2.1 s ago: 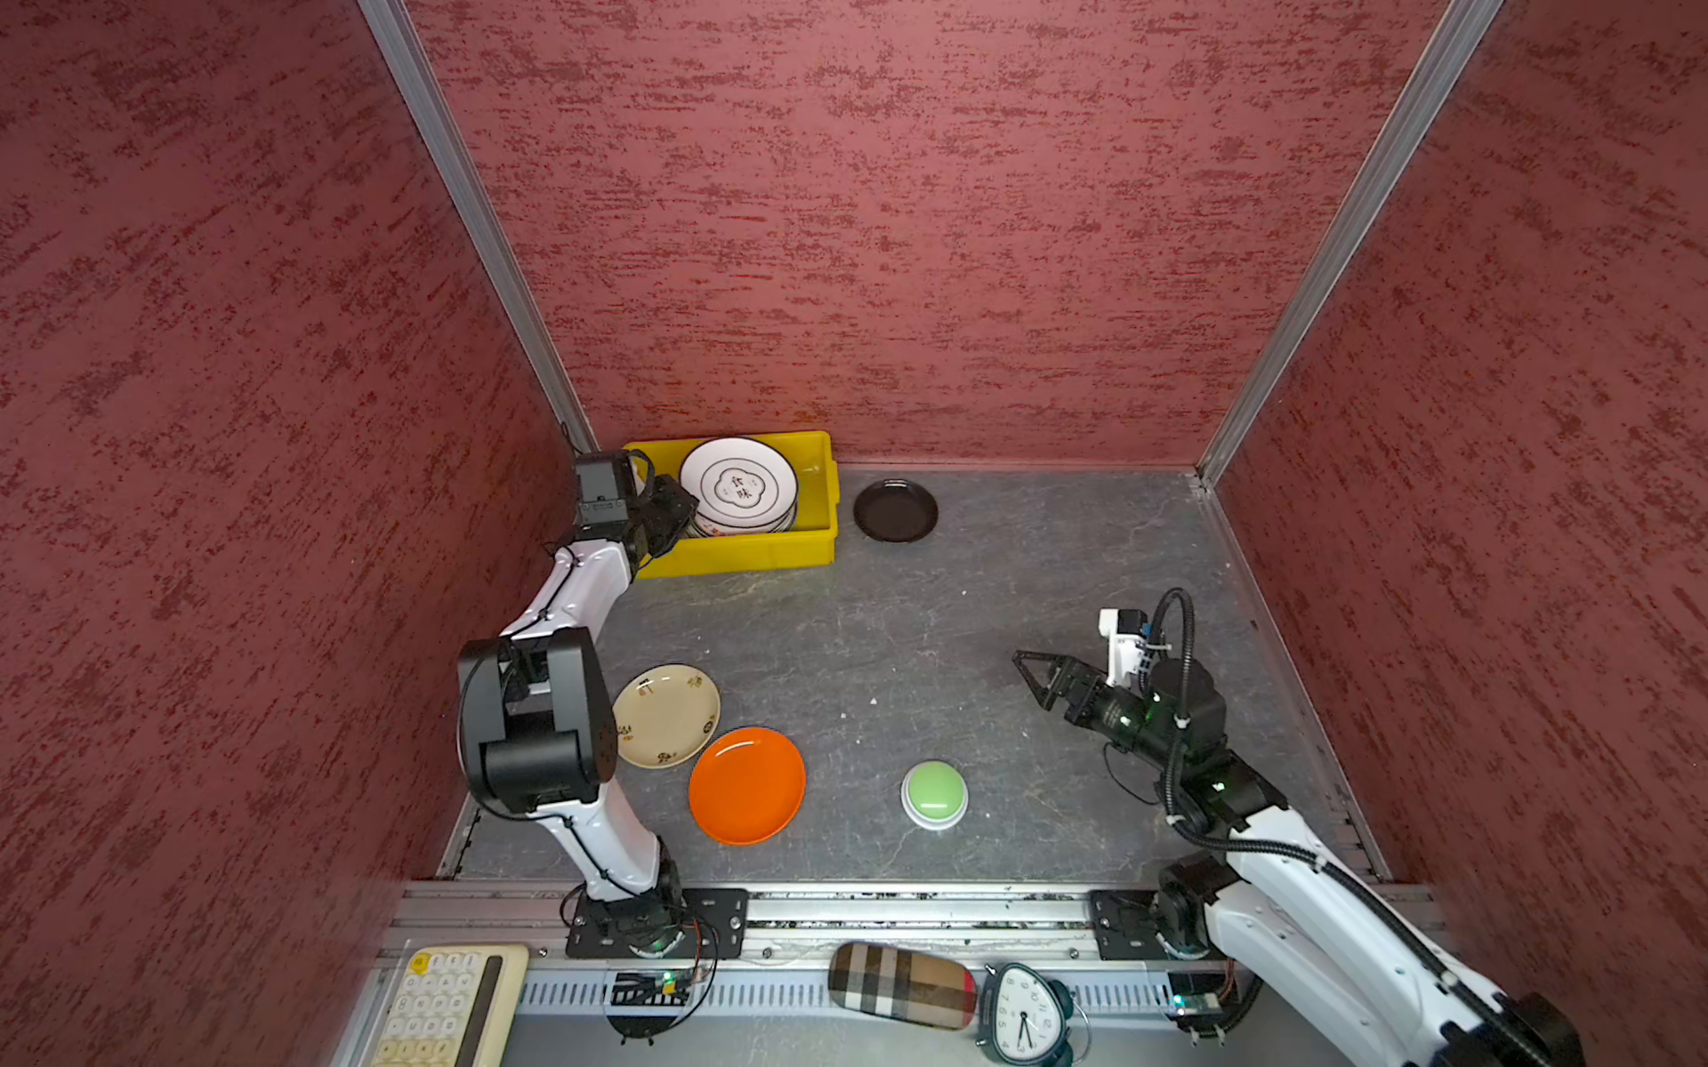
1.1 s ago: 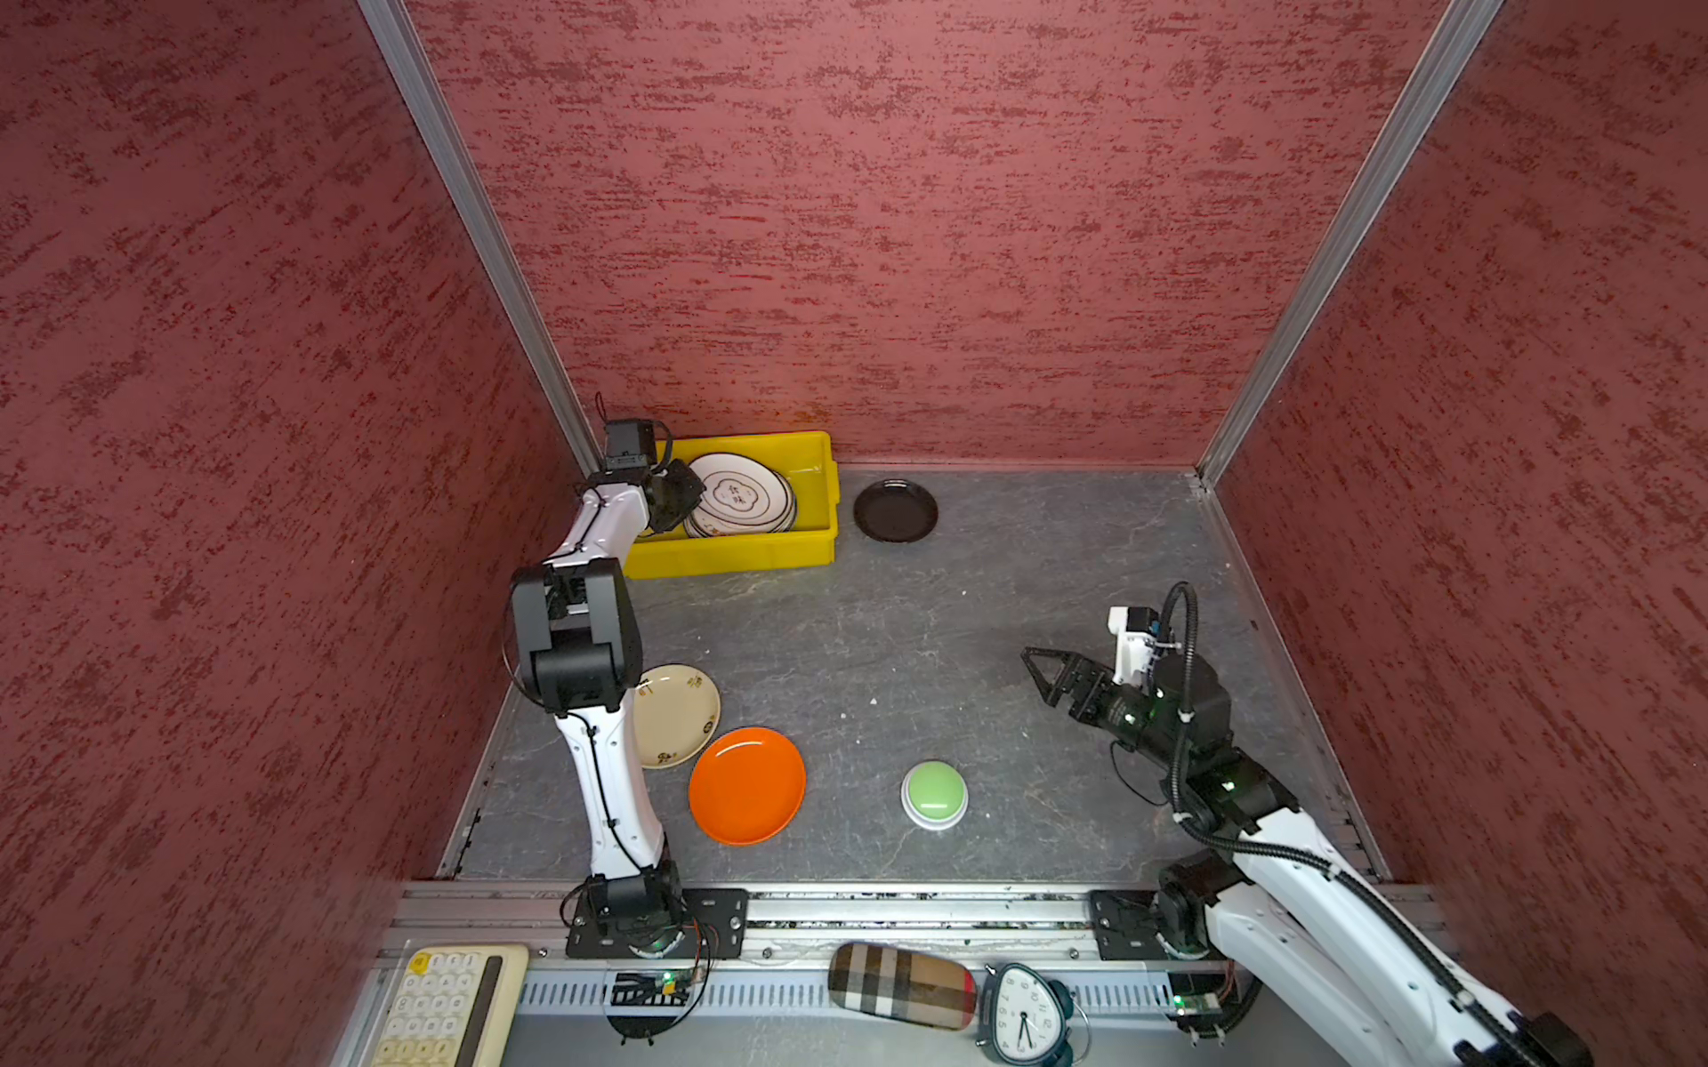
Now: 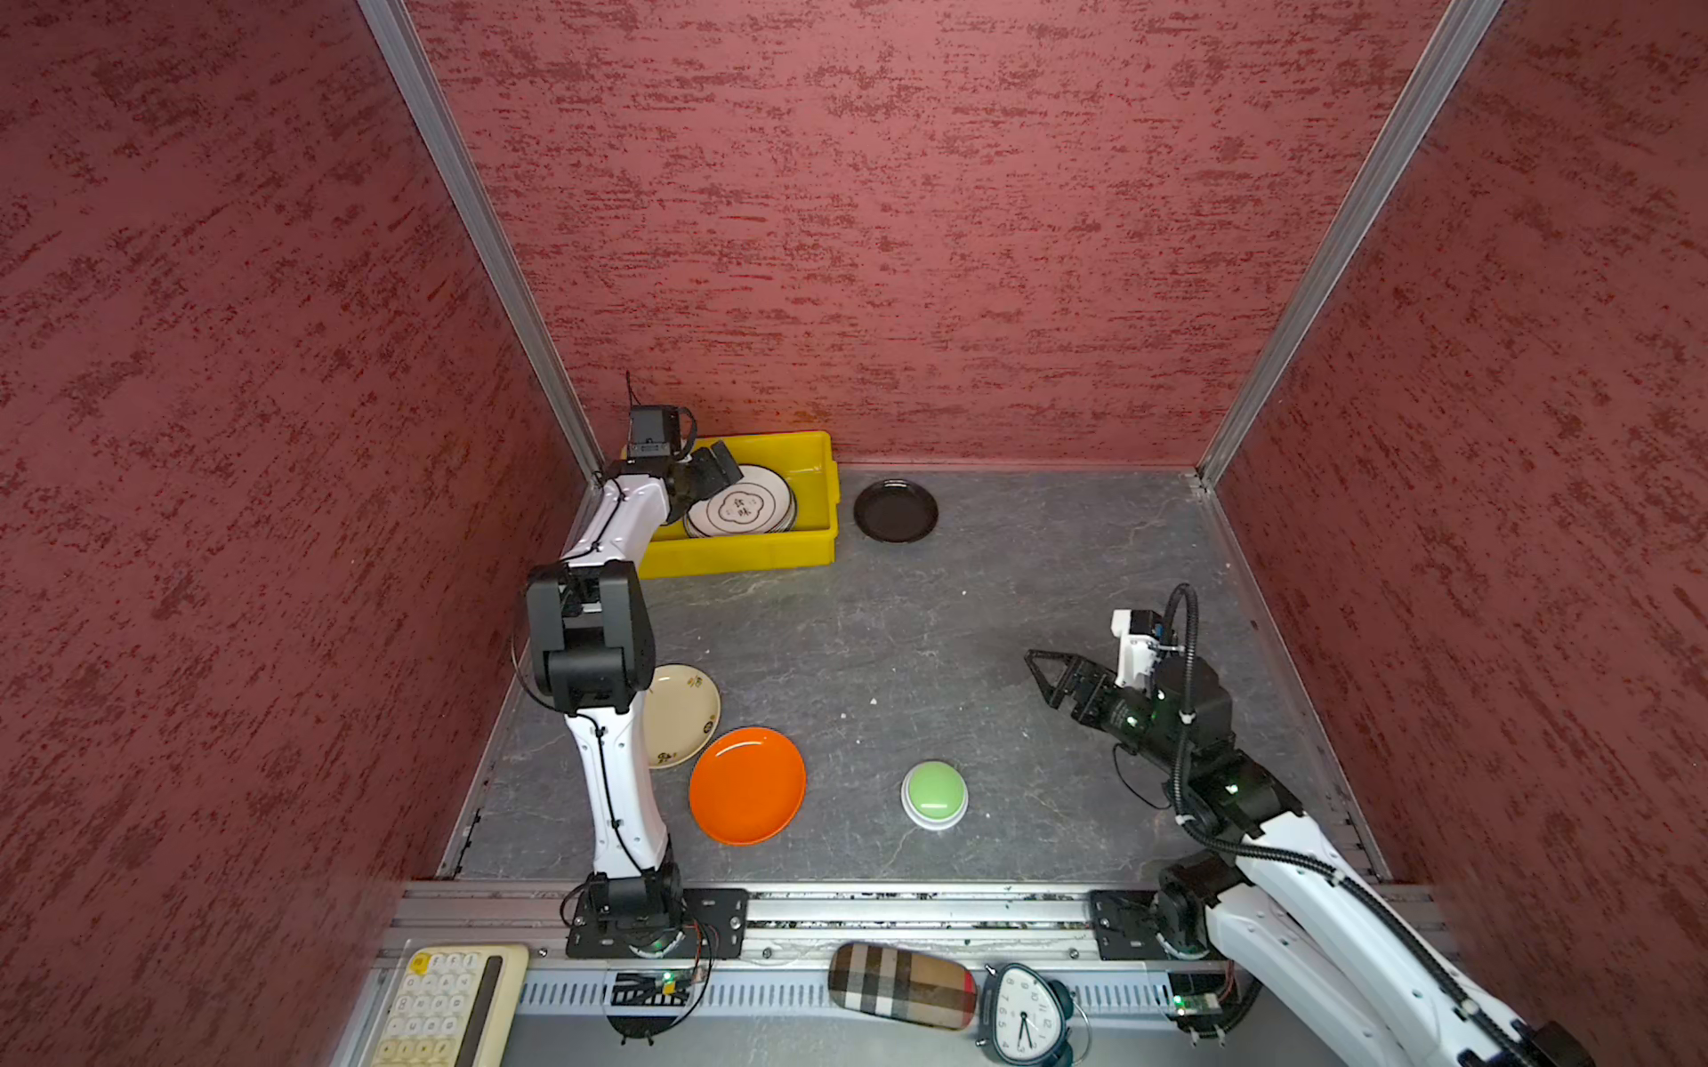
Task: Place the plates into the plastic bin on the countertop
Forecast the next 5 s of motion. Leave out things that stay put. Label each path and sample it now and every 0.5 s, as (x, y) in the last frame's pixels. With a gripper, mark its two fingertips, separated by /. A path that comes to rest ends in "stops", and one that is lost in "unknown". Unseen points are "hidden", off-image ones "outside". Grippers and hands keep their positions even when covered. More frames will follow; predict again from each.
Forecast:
black plate: (894, 509) (894, 509) (894, 509) (894, 509) (894, 509) (894, 509) (893, 510) (892, 512) (906, 531) (931, 562) (956, 594)
robot's left gripper: (688, 495)/(734, 466) (690, 480)/(736, 443) (735, 558)/(783, 528) (737, 618)/(785, 594) (761, 630)/(803, 610) (759, 630)/(801, 612) (757, 632)/(800, 613) stops
robot's right gripper: (1028, 655)/(1067, 671) (1020, 648)/(1061, 666) (1004, 610)/(1048, 629) (970, 535)/(1011, 555) (947, 511)/(974, 528) (938, 514)/(956, 529) (924, 504)/(939, 517) (931, 515)/(931, 515) (941, 533)/(942, 534) (971, 572)/(972, 573) (996, 611)/(998, 612)

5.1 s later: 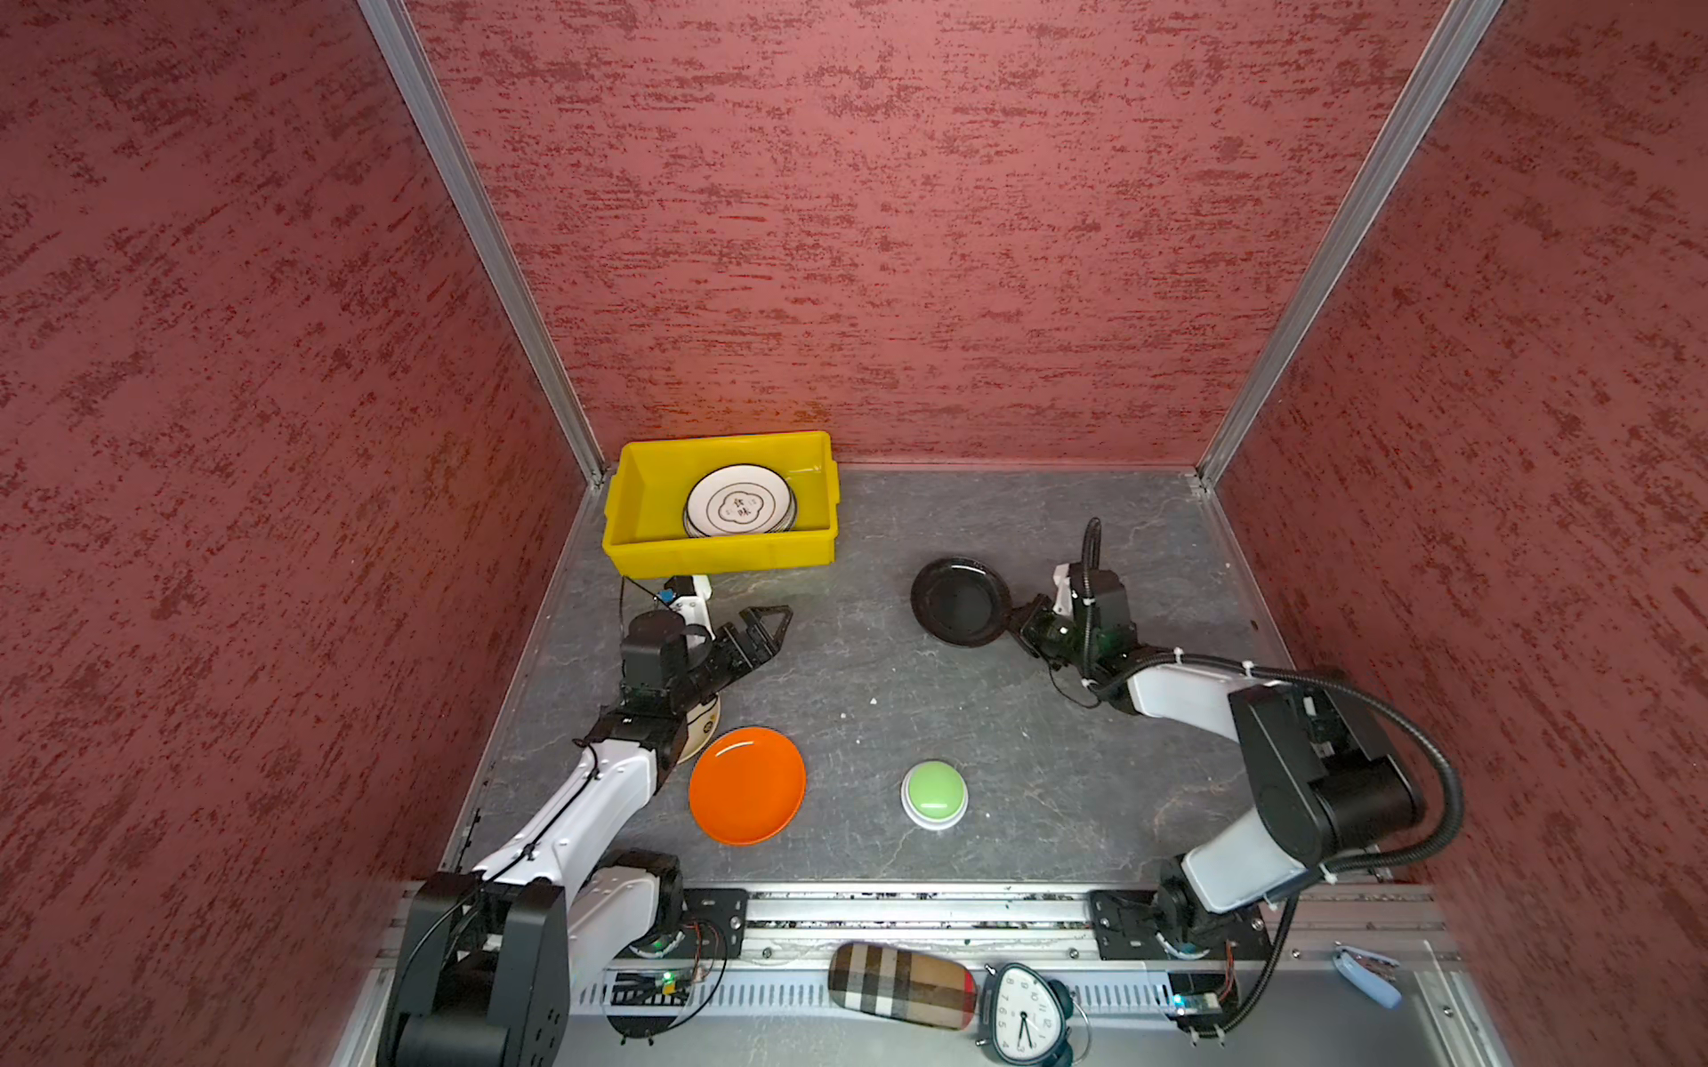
black plate: (961, 600) (927, 615) (895, 628) (873, 633) (861, 638) (855, 639) (841, 636) (815, 615) (777, 557) (738, 498) (727, 479)
robot's left gripper: (752, 636)/(789, 612) (792, 641)/(829, 623) (809, 642)/(846, 627) (820, 636)/(845, 627) (807, 631)/(826, 622) (816, 630)/(820, 628) (803, 627)/(805, 626) (783, 630)/(786, 628) (746, 570)/(748, 568) (686, 483)/(688, 481) (694, 481)/(696, 479)
robot's right gripper: (1000, 615)/(1001, 616) (983, 636)/(984, 637) (938, 636)/(939, 637) (917, 638)/(918, 639) (905, 640)/(906, 641) (905, 641)/(906, 642) (885, 629)/(911, 640) (881, 618)/(916, 630) (913, 614)/(952, 625) (948, 606)/(993, 615) (985, 626)/(1036, 636)

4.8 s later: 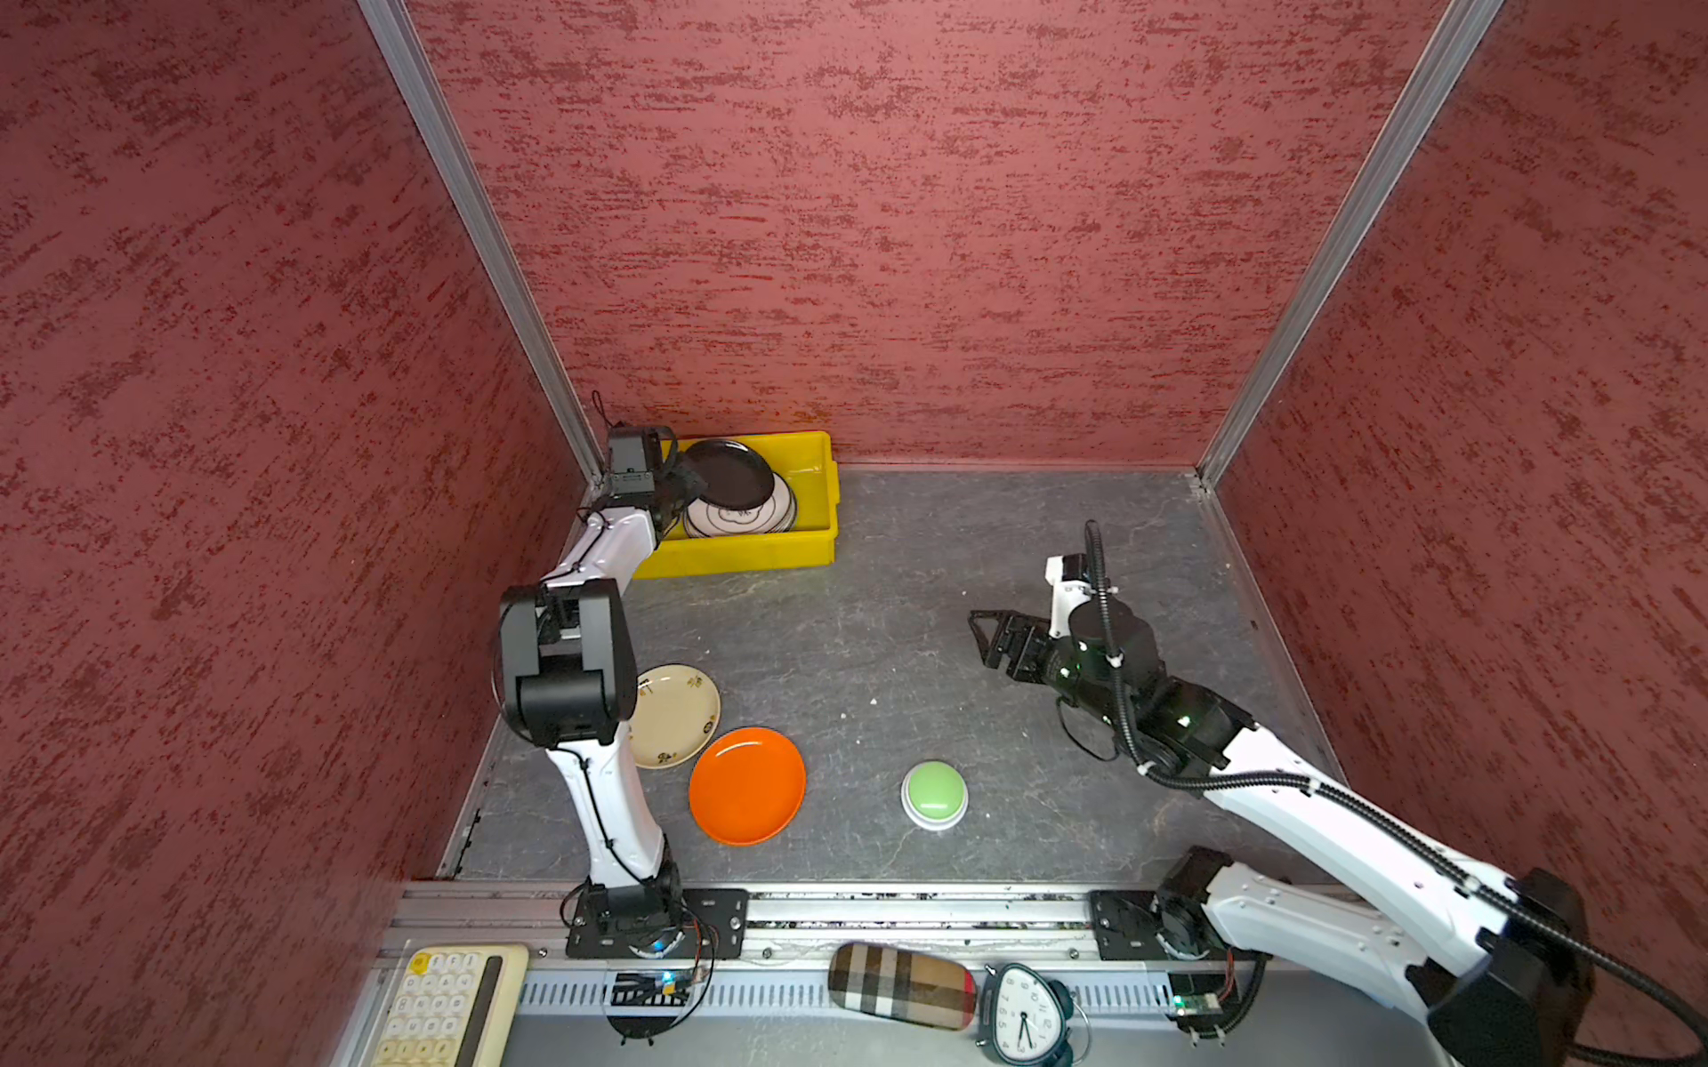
robot's left gripper: (689, 476)/(692, 474) (693, 482)/(696, 480) (699, 486)/(707, 480) (684, 492)/(730, 464) (662, 483)/(715, 450) (665, 596)/(725, 564) (664, 680)/(722, 640) (675, 731)/(733, 689) (675, 773)/(733, 726) (690, 790)/(742, 746) (721, 768)/(754, 738)
robot's right gripper: (972, 616)/(1022, 626) (1003, 628)/(1057, 641) (1007, 627)/(1062, 641) (1009, 636)/(1068, 651) (1004, 637)/(1062, 651) (994, 634)/(1049, 641) (981, 644)/(1036, 645) stops

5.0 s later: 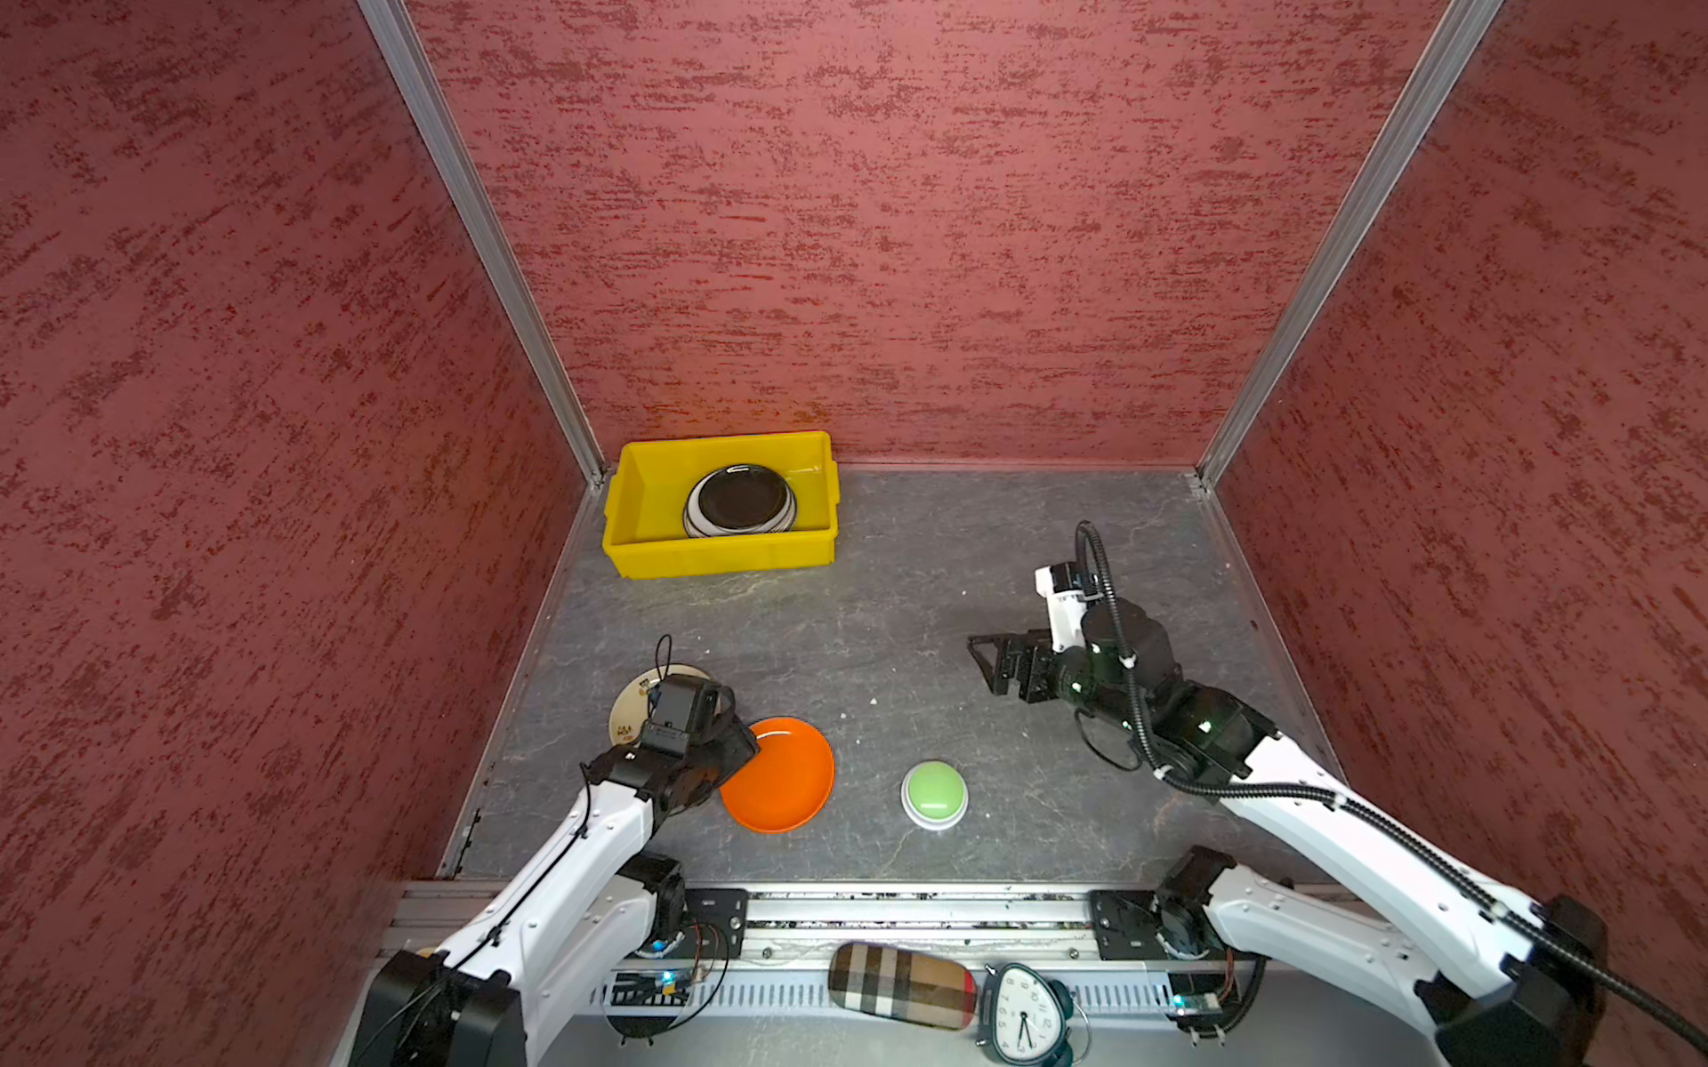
orange plate: (777, 774) (793, 774) (809, 771) (822, 750) (826, 735) (825, 723) (836, 678) (839, 599) (804, 519) (751, 489) (741, 495)
robot's left gripper: (721, 768)/(754, 738) (737, 767)/(766, 746) (754, 761)/(772, 748) (771, 763)/(778, 758) (779, 753)/(782, 751) (778, 739)/(781, 737) (790, 695)/(793, 693) (797, 616)/(799, 614) (759, 539)/(762, 536) (709, 496)/(711, 494) (707, 511)/(709, 509)
robot's right gripper: (972, 642)/(1028, 636) (972, 641)/(1029, 636) (974, 640)/(1031, 635) (975, 639)/(1032, 634) (976, 638)/(1032, 634) (970, 651)/(1025, 644) (953, 673)/(1004, 662) (941, 625)/(989, 619) (912, 569)/(950, 569) (879, 536)/(916, 537) (827, 527)/(864, 524)

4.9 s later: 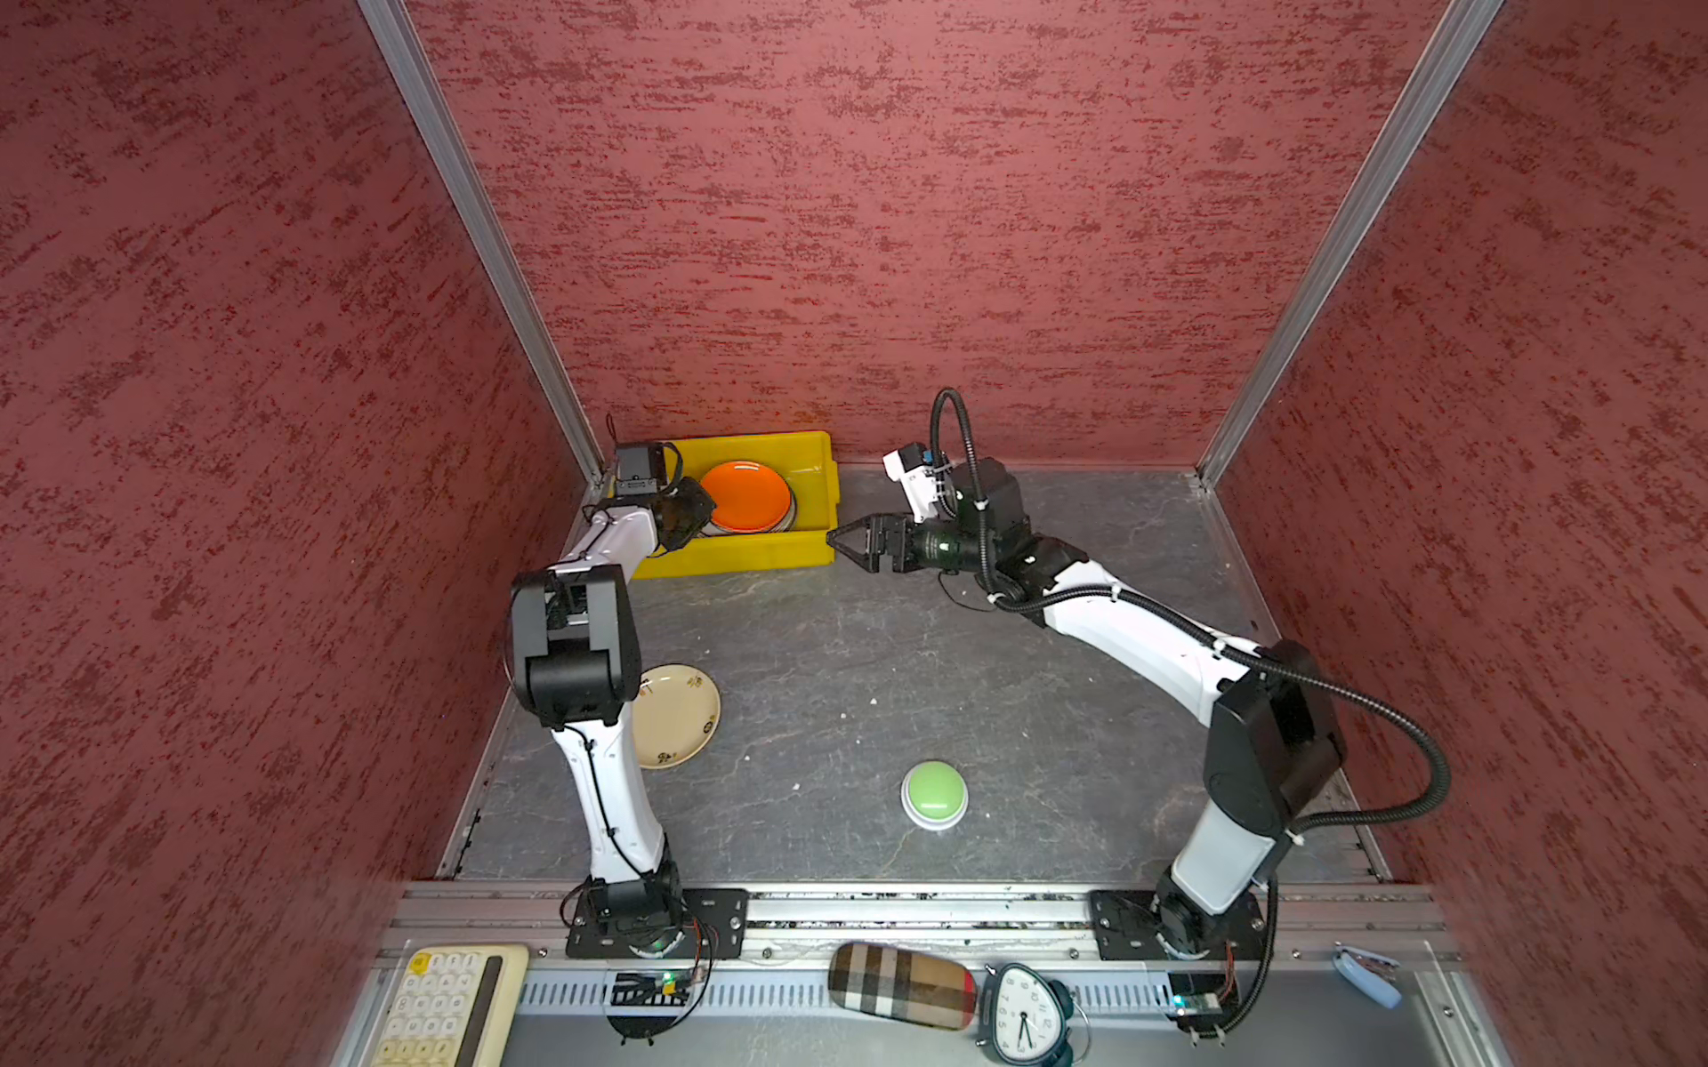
beige plate: (665, 715) (665, 715) (665, 715) (665, 715) (665, 715) (666, 713) (675, 701) (683, 690) (690, 681) (695, 673) (698, 668)
robot's left gripper: (706, 510)/(708, 508) (703, 500)/(705, 498) (682, 514)/(722, 480) (669, 517)/(719, 486) (641, 637)/(694, 594) (624, 734)/(664, 676) (631, 764)/(666, 701) (650, 751)/(674, 698) (665, 724)/(675, 699) (666, 719)/(672, 702) (672, 710)/(675, 703)
robot's right gripper: (834, 533)/(871, 530) (819, 528)/(856, 525) (819, 537)/(856, 535) (841, 558)/(878, 553) (887, 605)/(919, 591) (894, 642)/(920, 629) (898, 636)/(929, 626) (903, 628)/(934, 618) (907, 619)/(943, 610) (909, 614)/(947, 606) (921, 616)/(961, 611)

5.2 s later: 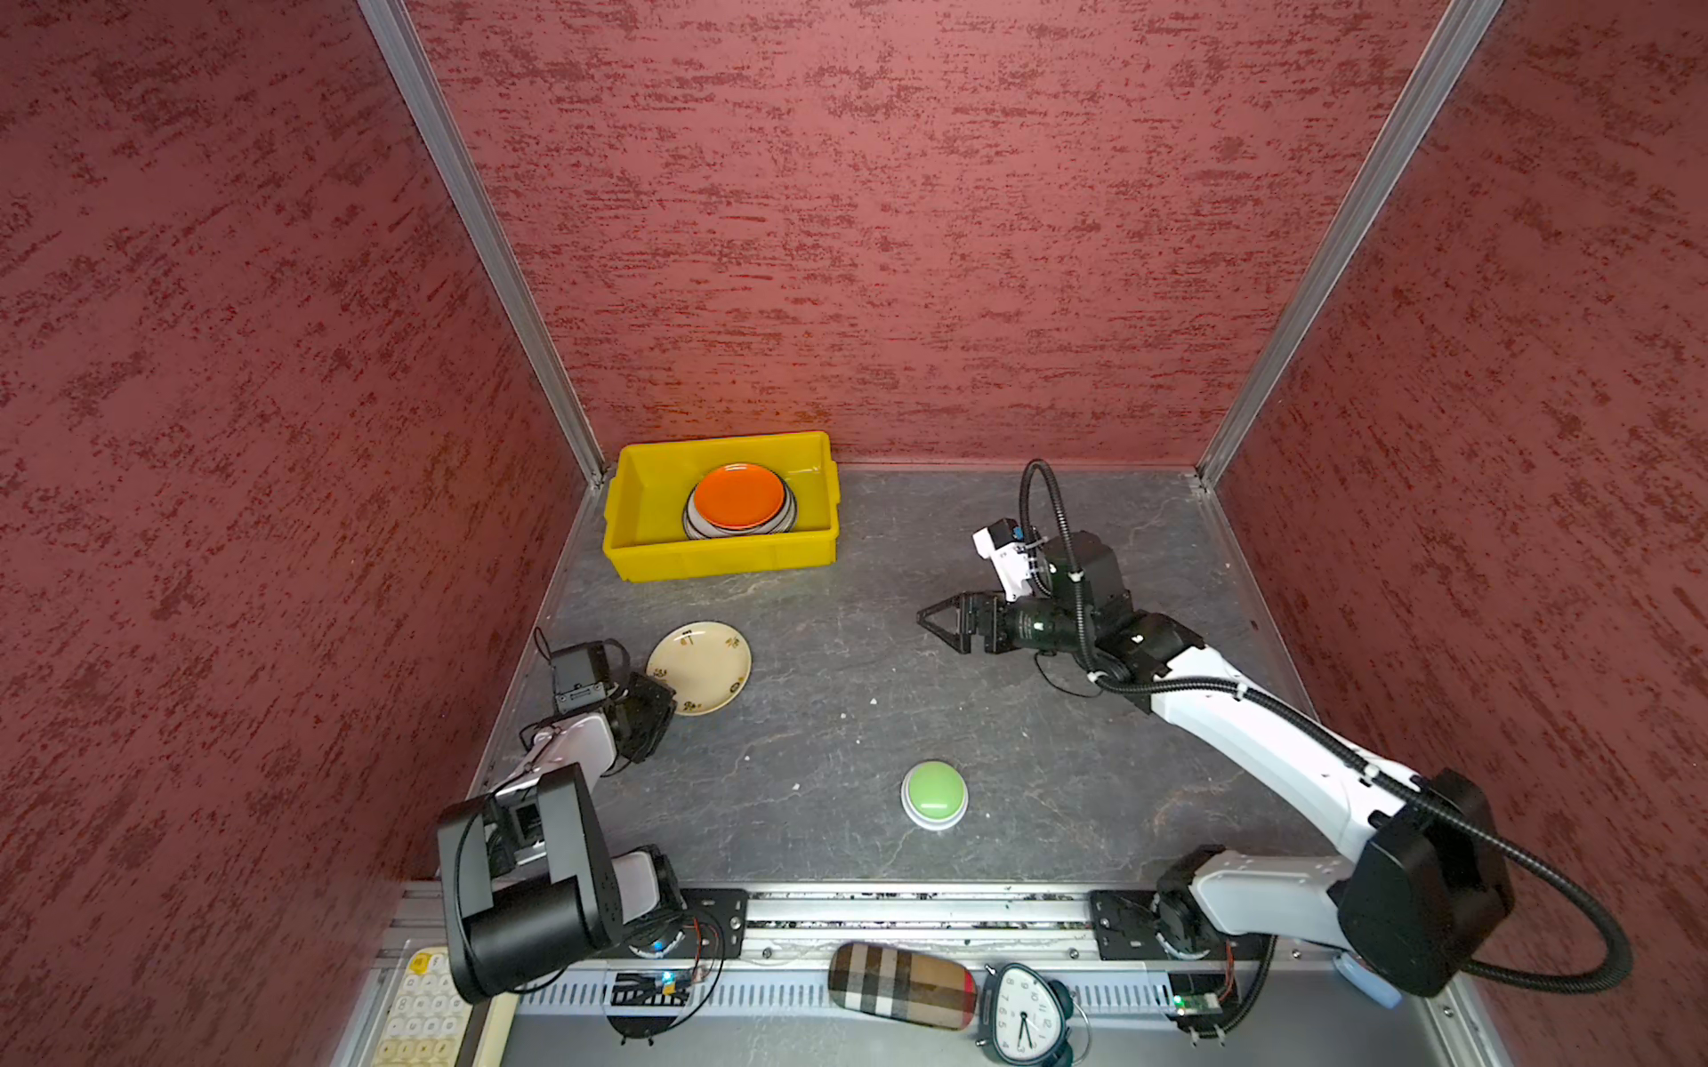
beige plate: (699, 667) (702, 664) (703, 662) (717, 654) (751, 608) (772, 551) (777, 505) (779, 467) (739, 464) (737, 491) (742, 496)
robot's left gripper: (673, 709)/(675, 704) (675, 702)/(677, 699) (676, 701)/(677, 698) (686, 694)/(687, 691) (725, 645)/(727, 643) (734, 586)/(736, 583) (748, 528)/(750, 525) (746, 494)/(747, 492) (711, 489)/(713, 486) (705, 510)/(707, 508) (697, 512)/(719, 493)
robot's right gripper: (921, 615)/(961, 611) (924, 613)/(965, 610) (928, 610)/(970, 608) (930, 612)/(972, 611) (930, 610)/(971, 609) (925, 569)/(969, 567) (901, 514)/(950, 510) (894, 493)/(943, 491) (905, 499)/(952, 500) (913, 499)/(959, 501) (917, 505)/(963, 509)

